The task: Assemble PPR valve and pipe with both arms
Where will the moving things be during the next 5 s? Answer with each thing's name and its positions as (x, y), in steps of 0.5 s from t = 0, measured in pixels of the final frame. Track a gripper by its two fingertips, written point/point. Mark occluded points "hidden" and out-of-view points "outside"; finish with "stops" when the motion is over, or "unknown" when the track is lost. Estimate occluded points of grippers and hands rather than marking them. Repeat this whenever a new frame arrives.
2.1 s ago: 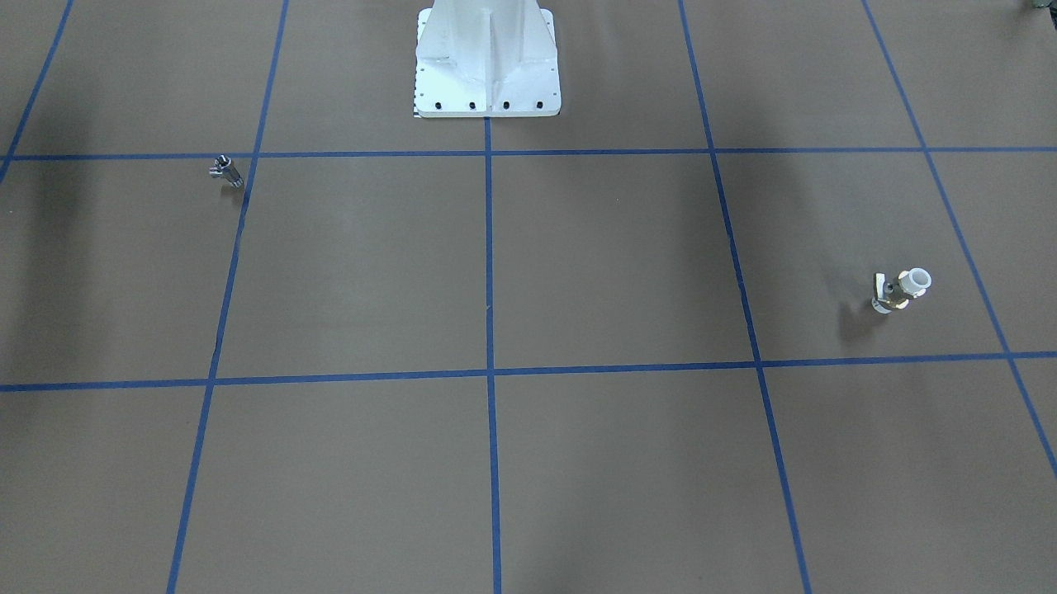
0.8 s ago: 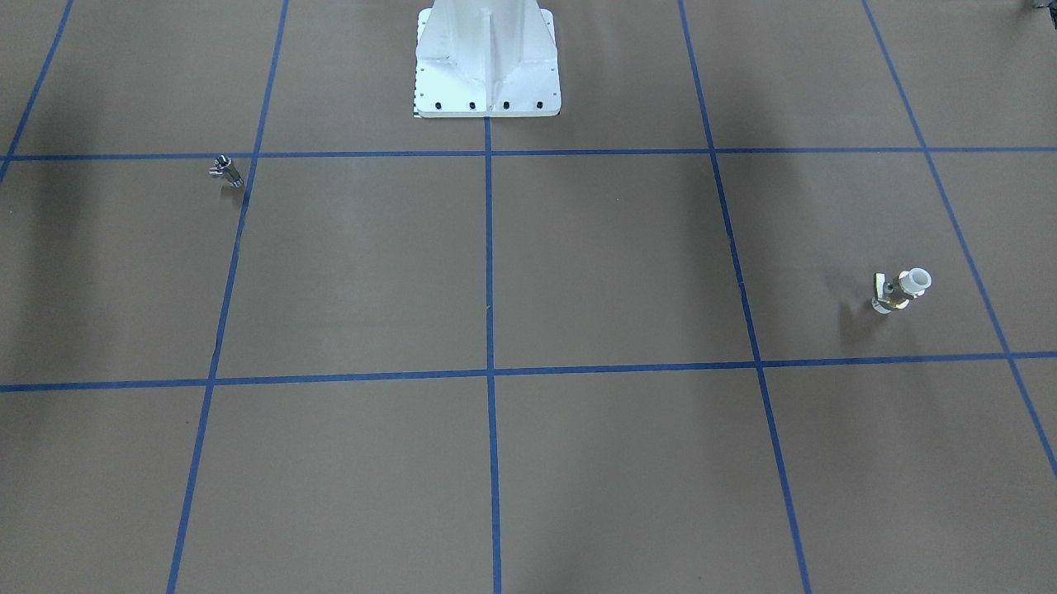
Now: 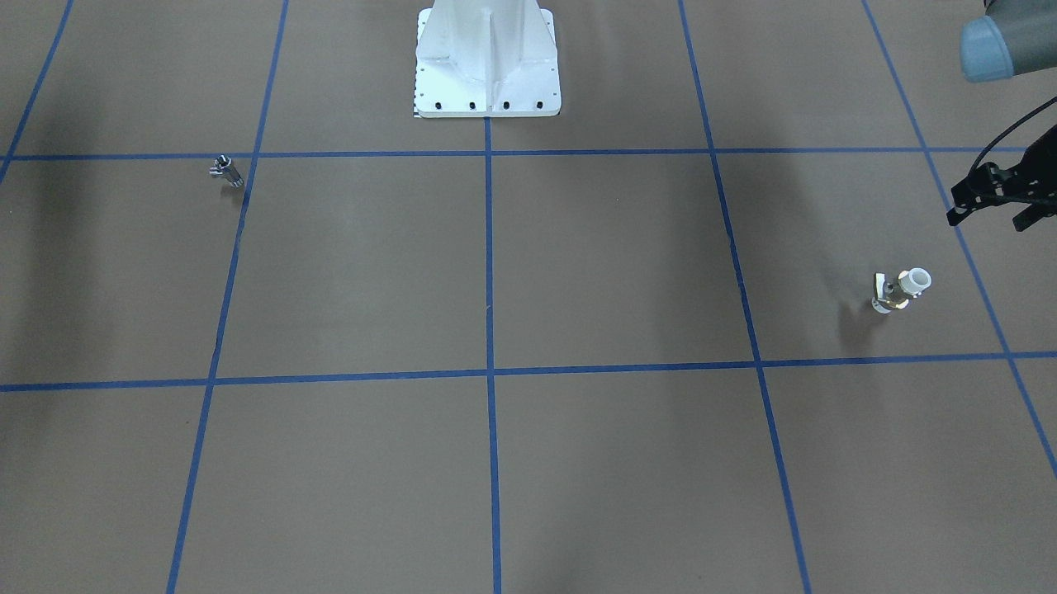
white PPR valve with brass body: (900, 290) (900, 290) (900, 290) (900, 290) (900, 290) (900, 290) (893, 290) (844, 287) (794, 285) (666, 282) (541, 285)
robot's left gripper: (1014, 226)/(952, 221) (979, 251)/(919, 244) (954, 265)/(897, 255) (948, 275)/(891, 266) (951, 281)/(896, 273) (944, 285)/(898, 279) (932, 285)/(903, 281) (921, 286)/(899, 282) (872, 283)/(849, 282) (679, 258)/(656, 259) (544, 279)/(519, 284)

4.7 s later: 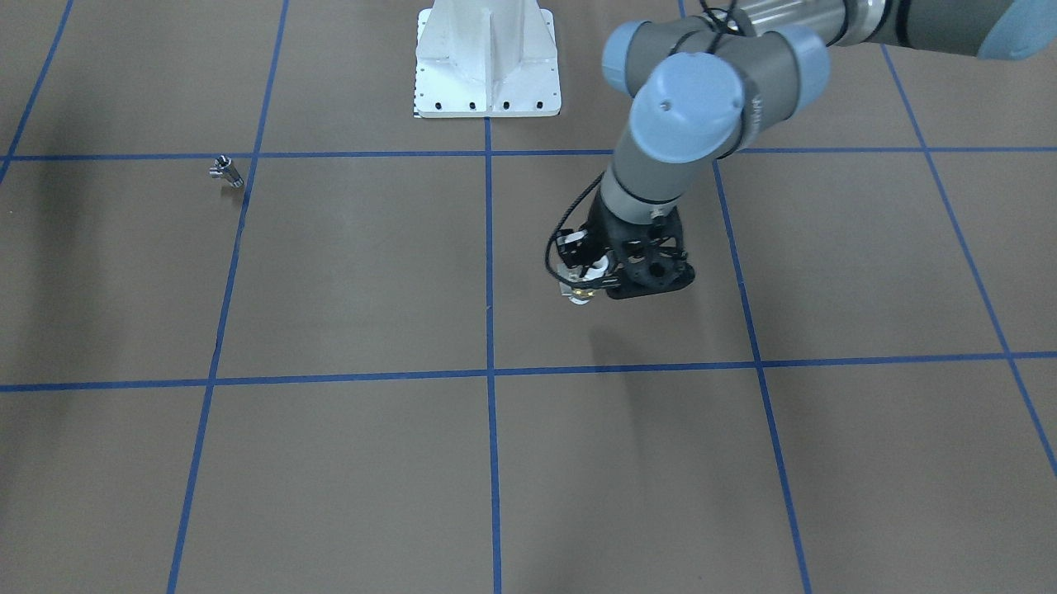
white PPR valve with brass body: (581, 280) (503, 289) (490, 292) stops
robot's left gripper: (606, 266)/(581, 270) (521, 284)/(496, 289) (510, 282)/(487, 287) (509, 286)/(486, 291) (502, 287)/(479, 293) (500, 286)/(478, 292) (500, 285)/(477, 291) (502, 285)/(479, 291) (505, 285)/(479, 292) (510, 278)/(468, 289) (560, 254)/(515, 262)
robot's right gripper: outside outside outside outside outside outside outside outside outside outside (22, 234)/outside

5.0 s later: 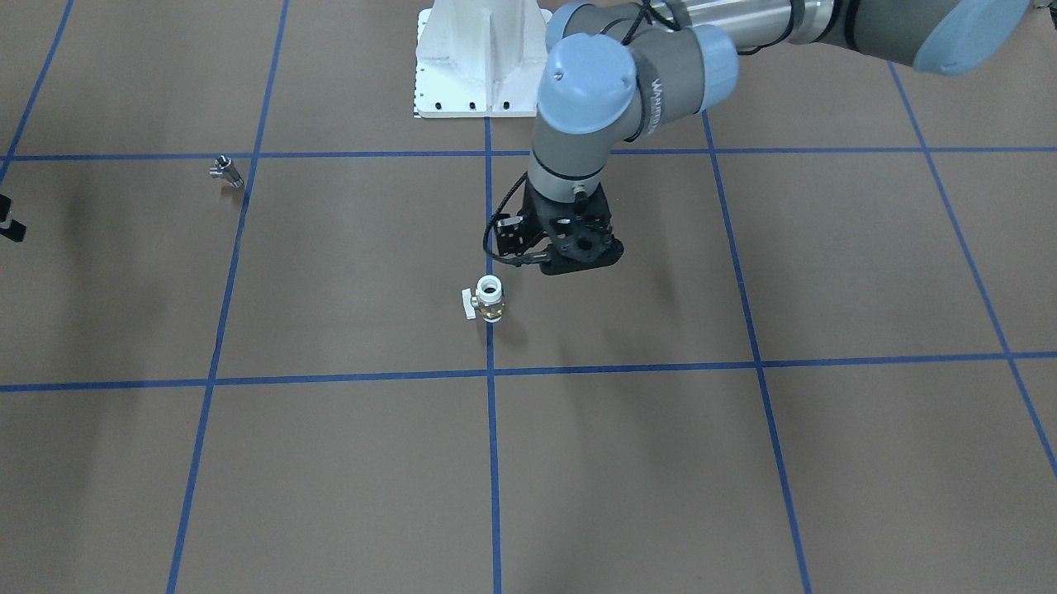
small chrome pipe fitting: (226, 170) (226, 170) (226, 170) (226, 170) (226, 170) (226, 170) (226, 170) (227, 170) (227, 170) (232, 171) (282, 189)
robot's left gripper: (564, 252)/(519, 260) (662, 208)/(615, 208) (679, 201)/(633, 201) (680, 202)/(633, 202) (681, 202)/(635, 203) (683, 202)/(636, 203) (684, 202)/(637, 203) (684, 202)/(637, 203) (684, 203)/(638, 204) (686, 203)/(639, 204) (698, 208)/(649, 208)
robot's right gripper: (28, 234)/outside (193, 223)/(140, 224) (238, 184)/(187, 182) (244, 166)/(192, 156) (253, 162)/(205, 149) (258, 171)/(214, 157) (255, 173)/(216, 161) (252, 172)/(216, 161) (245, 171)/(224, 164) stops

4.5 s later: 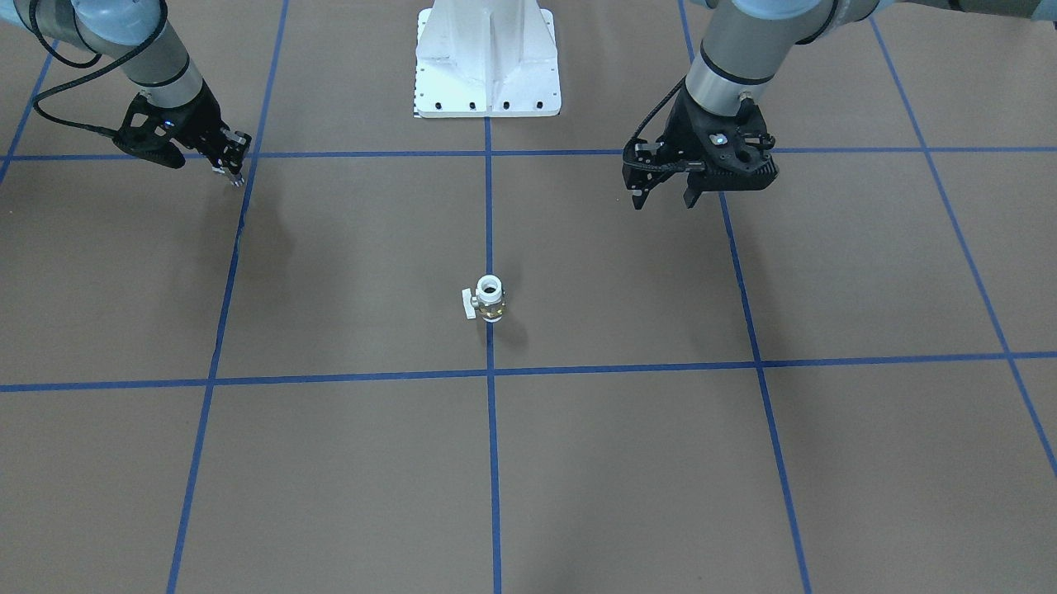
small chrome pipe fitting: (228, 170) (278, 188) (329, 205) (380, 223) (416, 239) (451, 256) (486, 272) (489, 276) stops
robot's left gripper: (686, 203)/(638, 204) (696, 207)/(647, 208) (746, 214)/(682, 214) (868, 225)/(798, 218) (926, 225)/(856, 217) stops
robot's right gripper: (243, 169)/(228, 164) (245, 171)/(230, 166) (295, 198)/(280, 192) (385, 219)/(369, 214) (473, 244)/(455, 238) (509, 263)/(491, 257) (504, 272)/(486, 266) (499, 275)/(481, 269) stops

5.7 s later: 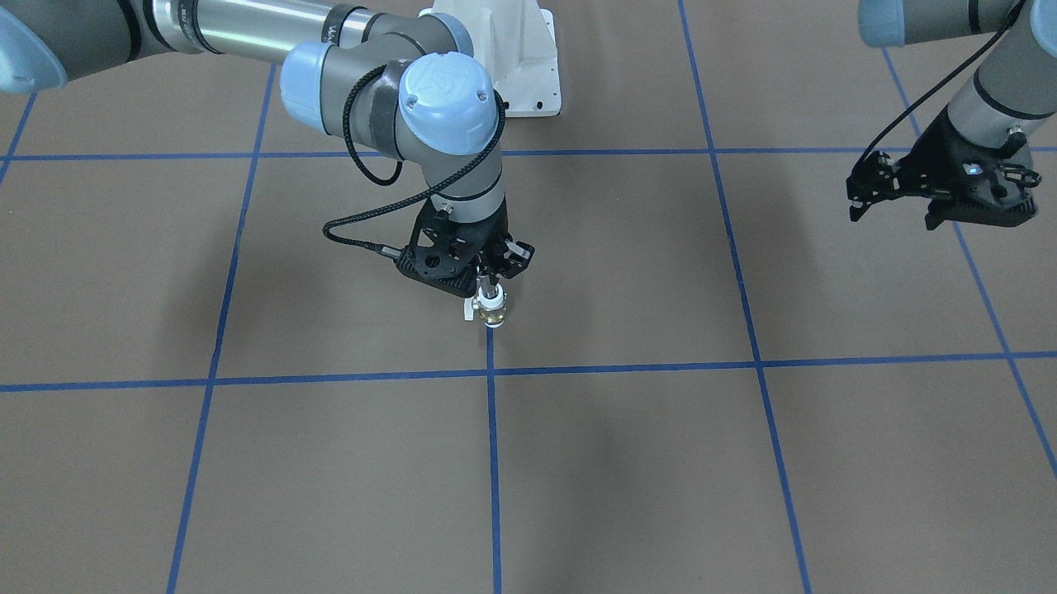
robot's left gripper: (924, 224)/(854, 216) (924, 224)/(854, 215) (924, 223)/(854, 214) (924, 222)/(854, 214) (924, 223)/(854, 214) (927, 223)/(856, 214) (970, 223)/(897, 212) outside/(1003, 205) outside outside outside
robot's right gripper: (496, 279)/(478, 273) (494, 280)/(476, 273) (495, 282)/(477, 276) (500, 290)/(482, 283) (513, 293)/(470, 278) (515, 286)/(456, 266) (390, 257)/(330, 243) (176, 252)/(109, 249) outside outside outside

